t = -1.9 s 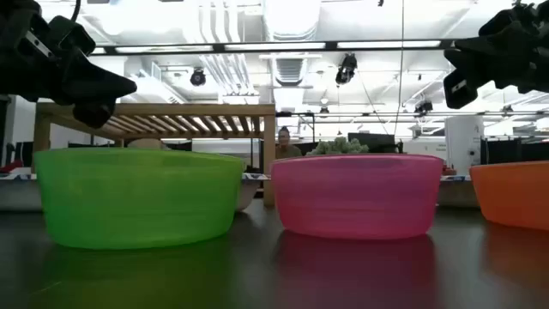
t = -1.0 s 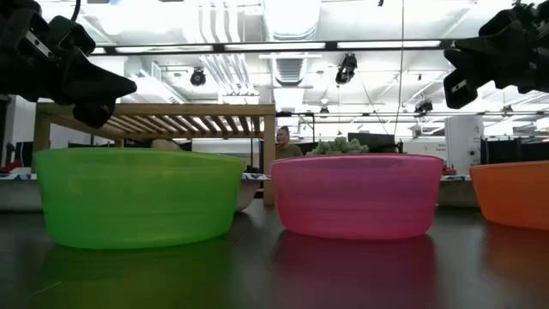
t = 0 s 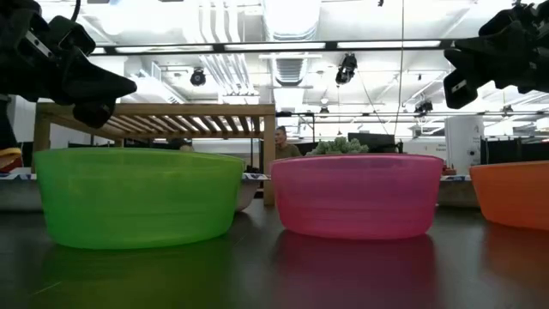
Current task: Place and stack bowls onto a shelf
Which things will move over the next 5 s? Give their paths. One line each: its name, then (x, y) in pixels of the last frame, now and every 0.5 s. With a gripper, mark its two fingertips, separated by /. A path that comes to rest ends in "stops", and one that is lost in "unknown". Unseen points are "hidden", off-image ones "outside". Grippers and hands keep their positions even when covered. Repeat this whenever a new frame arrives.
left gripper: (136, 87)/(133, 85) (136, 87)/(134, 85) (136, 21)/(133, 21) (138, 6)/(135, 6) (137, 2)/(135, 1) (135, 5)/(133, 3) (133, 5)/(130, 2) stops
right gripper: (444, 53)/(455, 42) (444, 53)/(455, 42) (443, 30)/(453, 18) (411, 25)/(419, 14) (371, 28)/(376, 16) (332, 42)/(335, 30) (320, 79)/(321, 68) (309, 116)/(308, 107) (298, 142)/(294, 133) (318, 154)/(315, 148) (333, 180)/(332, 173)

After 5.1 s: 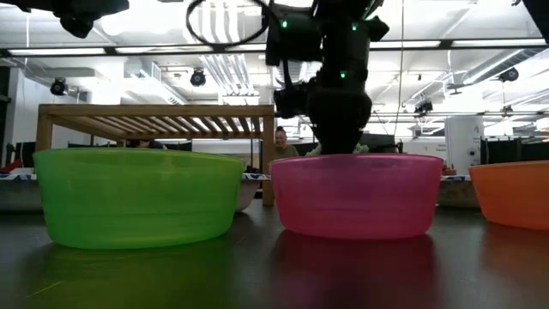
white patterned paper bowl: hidden hidden (321, 59) (268, 38) (243, 81) (238, 89) (230, 97) stops
right gripper: (335, 185)/(335, 179) (332, 155)/(332, 151) (316, 38)/(318, 33) (267, 13)/(270, 13) (238, 69)/(241, 67) (232, 85)/(234, 82) (228, 85)/(232, 83) (225, 75)/(233, 79) (296, 97)/(307, 100) (367, 118)/(381, 121) (429, 170)/(443, 168)

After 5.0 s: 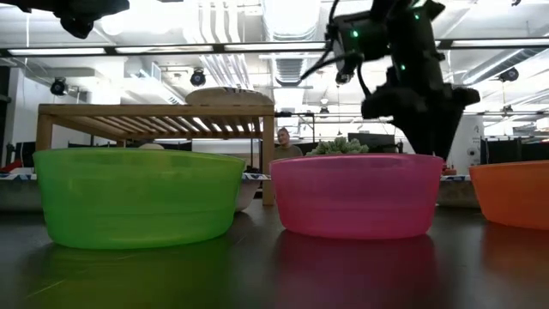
white patterned paper bowl: (463, 191) (463, 191) (462, 188) (407, 135) (316, 61) (264, 37) (255, 50) (233, 96) stops
left gripper: (129, 6)/(126, 3) (129, 6)/(126, 3) (129, 6)/(126, 3) (129, 6)/(126, 3) (129, 6)/(126, 3) (129, 6)/(126, 3) (129, 6)/(126, 3) (129, 6)/(126, 3) (130, 11)/(128, 9) (139, 36)/(136, 33) (128, 31)/(120, 30)
right gripper: (429, 170)/(443, 168) (428, 186)/(442, 185) (437, 178)/(443, 176) (377, 94)/(380, 91) (310, 21)/(313, 19) (264, 10)/(266, 8) (245, 31)/(248, 28) (235, 45)/(246, 47) (238, 33)/(247, 37) (261, 28)/(267, 33) (285, 24)/(289, 29)

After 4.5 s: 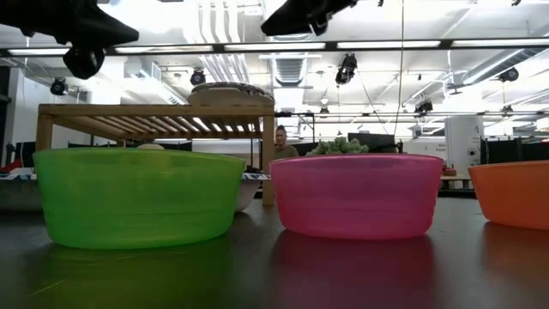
blue plastic bowl: hidden hidden hidden hidden hidden hidden hidden hidden (116, 21) (159, 52) (139, 87)
left gripper: (139, 36)/(136, 33) (128, 31)/(120, 30) (117, 27)/(105, 27) (101, 33)/(86, 34) (65, 84)/(56, 85) (29, 135)/(25, 135) (0, 176)/(0, 176) outside outside (161, 38)/(159, 36) (145, 78)/(144, 76)
right gripper: (261, 28)/(267, 33) (285, 24)/(289, 29) (309, 20)/(312, 25) (329, 17)/(330, 22) stops

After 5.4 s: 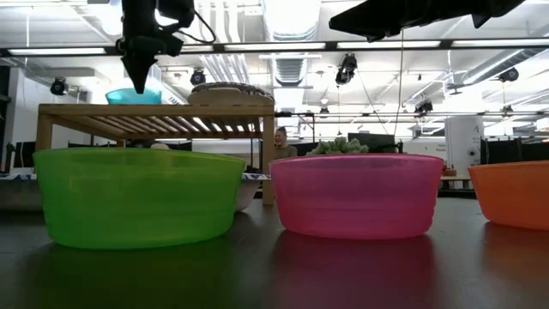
green plastic bowl: (139, 197) (139, 197) (139, 197) (139, 197) (139, 197) (139, 197) (139, 197) (139, 197) (139, 197) (136, 197) (115, 89)
left gripper: (141, 94)/(139, 92) (142, 95)/(140, 94) (139, 94)/(137, 93) (138, 91)/(135, 90) (143, 78)/(139, 76) (147, 65)/(143, 62) (147, 65)/(143, 60) (125, 115)/(128, 108) (103, 165)/(112, 155) (98, 180)/(103, 176) (78, 36)/(84, 35)

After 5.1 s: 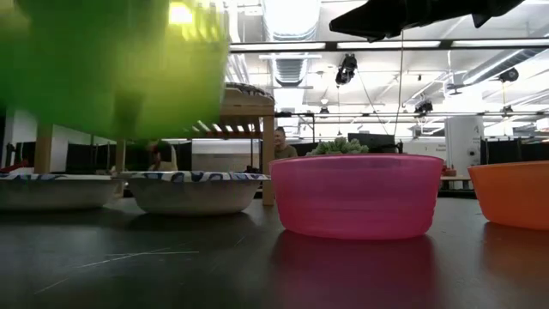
green plastic bowl: (110, 62) (154, 15) (143, 33) (140, 62) (141, 76) (142, 81) (140, 86) (138, 93) (136, 99) stops
left gripper: (73, 0)/(79, 0) (103, 0)/(106, 0) (114, 19)/(117, 18) (124, 49)/(127, 48) (127, 62)/(130, 61) (129, 68)/(132, 67) (130, 75)/(133, 74) (130, 82)/(133, 81) (130, 89)/(134, 88) (151, 68)/(151, 67) (171, 46)/(169, 45)

